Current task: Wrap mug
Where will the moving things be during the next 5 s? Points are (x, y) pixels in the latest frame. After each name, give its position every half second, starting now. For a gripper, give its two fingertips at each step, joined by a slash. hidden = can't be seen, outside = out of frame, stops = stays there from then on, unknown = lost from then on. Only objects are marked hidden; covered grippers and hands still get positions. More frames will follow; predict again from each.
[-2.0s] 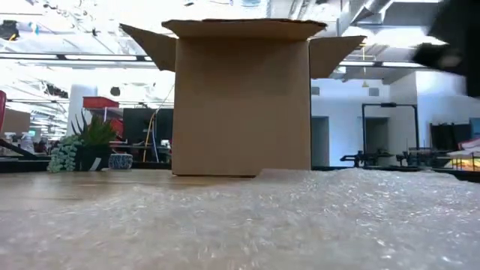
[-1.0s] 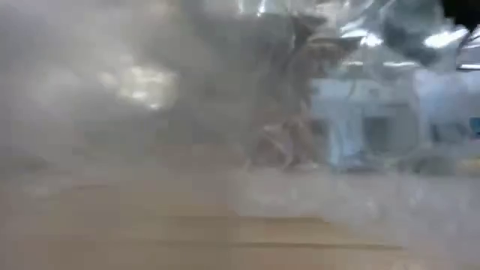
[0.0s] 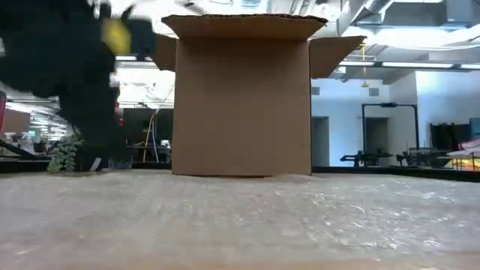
red mug with white handle: (1, 113) (1, 113) (1, 113) (1, 113) (59, 65) (116, 18) (209, 50) (239, 79) (245, 94) (243, 114) (242, 121)
left gripper: (94, 170)/(119, 165) outside outside outside outside outside (223, 46)/(228, 38) (233, 69)/(236, 58) (236, 75)/(240, 68) (228, 96)/(235, 89) (233, 108)/(238, 102)

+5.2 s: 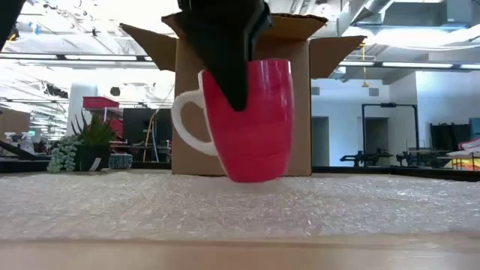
red mug with white handle: (243, 120) (234, 130) (217, 129) (211, 122) (206, 130) (188, 120) (171, 109) (169, 106) (165, 111) (160, 118) (150, 122)
bubble wrap sheet: (240, 204) (240, 204) (236, 200) (236, 199) (236, 200) (235, 198) (233, 197) (237, 205) (240, 211) stops
left gripper: (239, 110)/(242, 104) (211, 114)/(220, 110) (208, 114)/(214, 110) (202, 107)/(208, 103) (179, 106)/(191, 103) (164, 95)/(177, 92) (149, 83)/(163, 81) (150, 81)/(163, 79) (143, 82)/(158, 80) (137, 86)/(153, 83) (121, 83)/(143, 83)

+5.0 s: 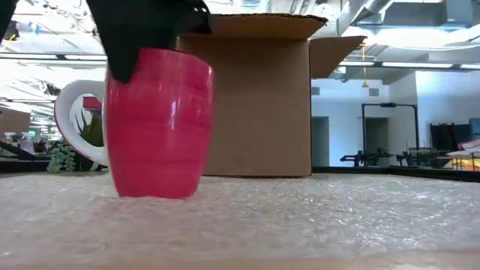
red mug with white handle: (150, 122) (150, 122) (150, 122) (150, 122) (150, 122) (150, 122) (150, 122) (150, 122) (150, 122) (91, 137) (91, 143)
bubble wrap sheet: (240, 211) (240, 211) (264, 190) (288, 168) (272, 160) (246, 156) (233, 137) (234, 137) (234, 137) (116, 150) (109, 133)
left gripper: (121, 83)/(143, 83) outside outside outside outside (124, 41)/(135, 43) (129, 43)/(146, 45) outside outside outside outside
right gripper: outside outside outside outside outside (257, 31)/(291, 19) outside outside outside (11, 81)/(41, 75) (66, 62)/(114, 70)

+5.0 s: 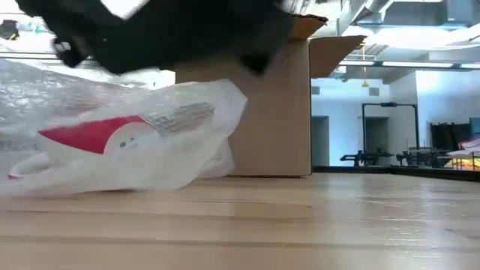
red mug with white handle: (91, 143) (89, 143) (93, 119) (98, 89) (125, 55) (194, 68) (264, 132) (280, 128) (292, 128) stops
bubble wrap sheet: (109, 133) (109, 132) (110, 130) (112, 128) (123, 124) (174, 137) (246, 164) (283, 151) (273, 142) stops
left gripper: outside (79, 101)/(53, 105) (85, 78)/(70, 78) (93, 49)/(92, 44) (121, 22)/(129, 15) (193, 46)/(200, 39) (267, 107)/(271, 99) (274, 79)/(280, 73) outside (116, 48)/(125, 40) outside
right gripper: (66, 62)/(114, 70) (340, 44)/(331, 38) outside outside outside outside outside outside outside outside (310, 64)/(325, 64)

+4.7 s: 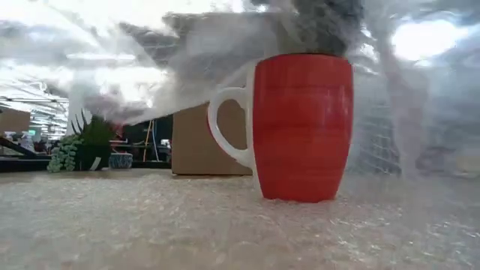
red mug with white handle: (294, 128) (294, 128) (295, 128) (295, 127) (298, 127) (301, 127) (307, 126) (301, 128) stops
bubble wrap sheet: (270, 141) (271, 141) (272, 141) (274, 141) (275, 141) (277, 141) (281, 141) (281, 143) (294, 153) (302, 161) (302, 160)
left gripper: outside outside outside outside outside outside outside outside (171, 38)/(159, 39) outside (270, 20)/(276, 13)
right gripper: (315, 64)/(330, 64) (307, 65)/(321, 64) (299, 66)/(312, 65) (291, 67)/(304, 66) (288, 49)/(302, 47) (288, 39)/(303, 37) (300, 60)/(317, 59) outside outside outside outside

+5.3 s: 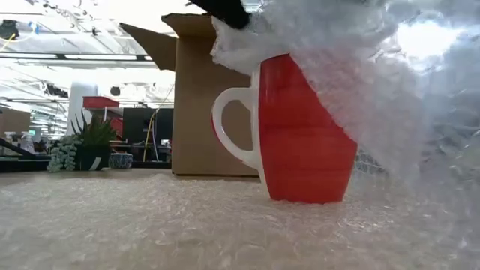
red mug with white handle: (301, 128) (288, 127) (293, 127) (300, 128) (301, 128) (301, 128) (302, 128) (309, 128) (317, 127) (315, 130) (324, 129)
bubble wrap sheet: (301, 157) (298, 156) (299, 157) (301, 157) (301, 157) (301, 157) (301, 157) (306, 155) (311, 154) (317, 164) (313, 164)
left gripper: (241, 28)/(249, 19) (179, 33)/(190, 26) (161, 26)/(175, 20) outside outside outside outside outside outside outside outside
right gripper: (323, 41)/(341, 38) (298, 49)/(317, 46) (300, 50)/(319, 47) (307, 50)/(326, 46) (307, 52)/(326, 49) (307, 55)/(326, 51) (310, 57)/(328, 54) (322, 60)/(339, 59) (334, 64)/(349, 64) (326, 64)/(343, 64) (334, 67)/(351, 67)

